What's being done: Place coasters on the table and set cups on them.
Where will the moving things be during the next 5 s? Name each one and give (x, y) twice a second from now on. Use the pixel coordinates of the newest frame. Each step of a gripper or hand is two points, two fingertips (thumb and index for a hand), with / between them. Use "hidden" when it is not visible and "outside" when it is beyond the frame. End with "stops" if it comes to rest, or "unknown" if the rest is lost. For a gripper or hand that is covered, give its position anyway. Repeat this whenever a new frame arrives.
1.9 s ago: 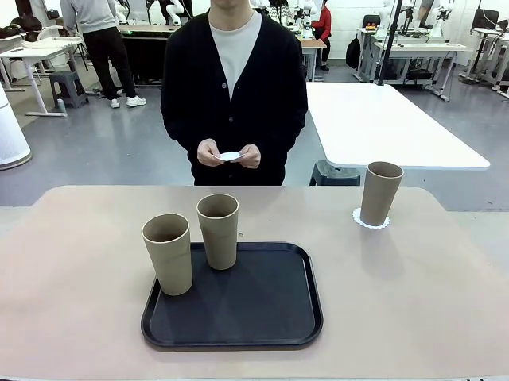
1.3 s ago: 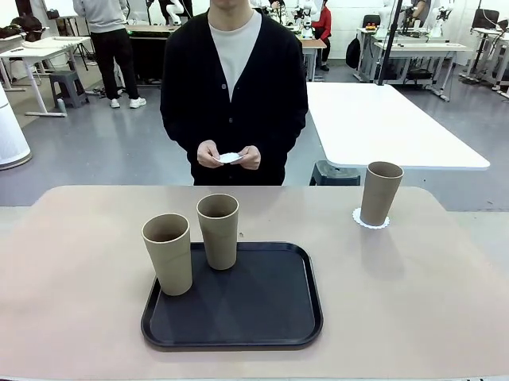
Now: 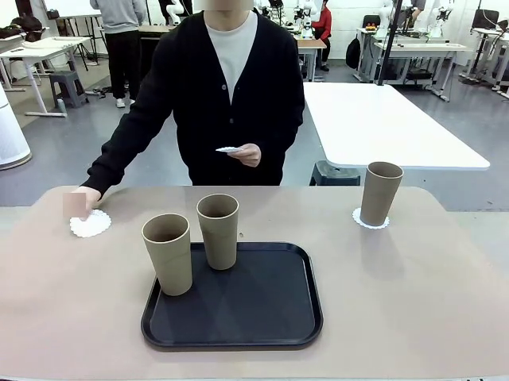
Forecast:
white paper coaster: (229, 149) (227, 150) (220, 158) (212, 156) (220, 156) (227, 156) (232, 155) (232, 154) stops
hand on the left: (86, 215)/(78, 218) (95, 214)/(66, 212) (214, 159)/(218, 164) (206, 157)/(210, 162) (213, 157)/(217, 162) (221, 156)/(225, 161) (225, 155)/(230, 161) (226, 154)/(231, 159) stops
hand on the right: (238, 148)/(228, 154) (235, 149)/(225, 155) (224, 156)/(220, 163) (217, 156)/(212, 162) (224, 156)/(219, 162) (231, 155)/(226, 161) (236, 154)/(231, 161) (237, 153)/(232, 160) stops
robot's left gripper: outside outside outside (36, 179)/(21, 193) (63, 178)/(61, 162) (70, 202)/(74, 177) (66, 206)/(72, 179) (74, 206)/(88, 178) (89, 214)/(107, 183) (91, 240)/(109, 215) (99, 241)/(121, 217)

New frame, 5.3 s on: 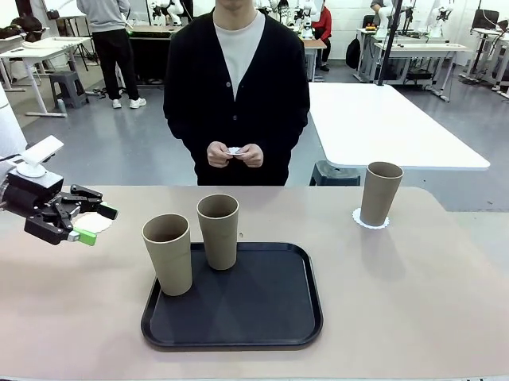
robot's left gripper: (97, 243)/(118, 218) (98, 243)/(119, 219) (108, 241)/(128, 216) (117, 249)/(137, 224) (135, 256)/(154, 232) (145, 264)/(165, 239) (148, 268)/(169, 243) (151, 274)/(173, 249) (155, 277)/(177, 253) (159, 280)/(181, 255) (165, 284)/(188, 259)

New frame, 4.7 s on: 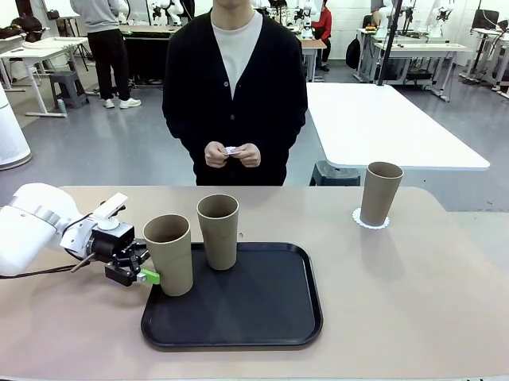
brown cup: (169, 253) (171, 254) (172, 254) (171, 253) (146, 231) (106, 189) (95, 176) (89, 167) (74, 155) (60, 157) (59, 166)
robot's left gripper: (161, 281)/(183, 256) (167, 285)/(190, 260) (173, 286)/(193, 263) (174, 285)/(194, 263) (156, 272)/(176, 249) (103, 214)/(128, 195) (101, 211)/(126, 192) (101, 206)/(124, 188) (80, 178)/(95, 166) (65, 182)/(82, 168) (71, 192)/(85, 178)

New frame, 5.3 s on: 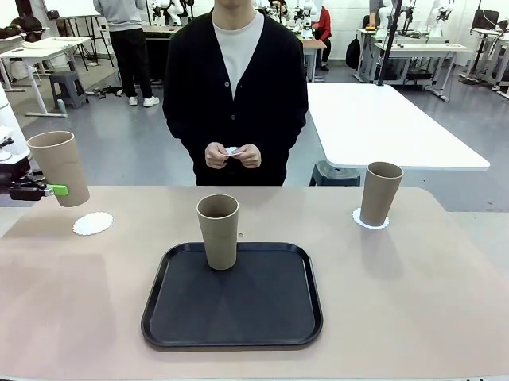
brown cup: (60, 168) (66, 171) (75, 178) (75, 183) (75, 190) (76, 195) (77, 197) stops
robot's left gripper: (71, 193)/(85, 178) (77, 196)/(91, 182) (86, 200)/(99, 186) (84, 207)/(97, 191) (85, 213)/(97, 198) (86, 218)/(99, 203) (88, 222)/(101, 206) (87, 223)/(101, 206) (84, 226)/(101, 208) (83, 227)/(100, 208) (80, 227)/(97, 208)

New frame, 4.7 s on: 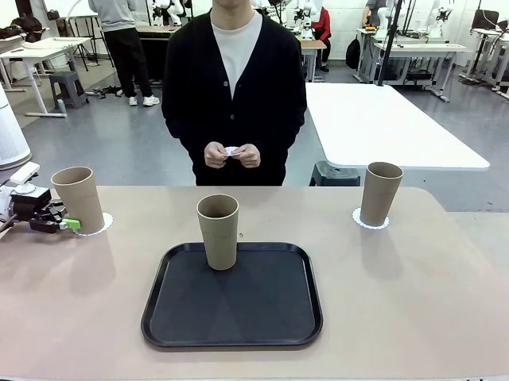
robot's left gripper: (82, 226)/(99, 208) (78, 228)/(95, 209) (68, 226)/(85, 208) (35, 206)/(52, 185) (12, 187)/(31, 164) outside/(11, 166) outside/(12, 181) outside/(10, 179) outside outside outside

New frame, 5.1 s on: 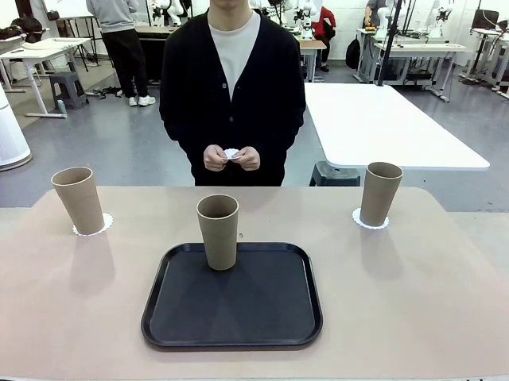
white paper coaster: (231, 154) (231, 157) (230, 159) (230, 167) (232, 194) (234, 216) stops
hand on the left: (225, 156)/(227, 161) (223, 158)/(226, 163) (222, 159)/(225, 164) (221, 164)/(224, 170) (223, 188)/(220, 193) (228, 198)/(222, 203) (239, 161)/(238, 169) (228, 158)/(235, 171) (225, 159)/(231, 173) outside outside
hand on the right: (234, 155)/(232, 160) (234, 155)/(235, 161) (235, 155)/(237, 161) (235, 156)/(238, 161) (233, 156)/(234, 162) (231, 155)/(230, 162) (229, 153)/(231, 161) (223, 153)/(222, 163) (220, 154)/(218, 163) outside outside
robot's right gripper: outside outside outside outside outside outside outside outside outside outside (423, 123)/(416, 122)

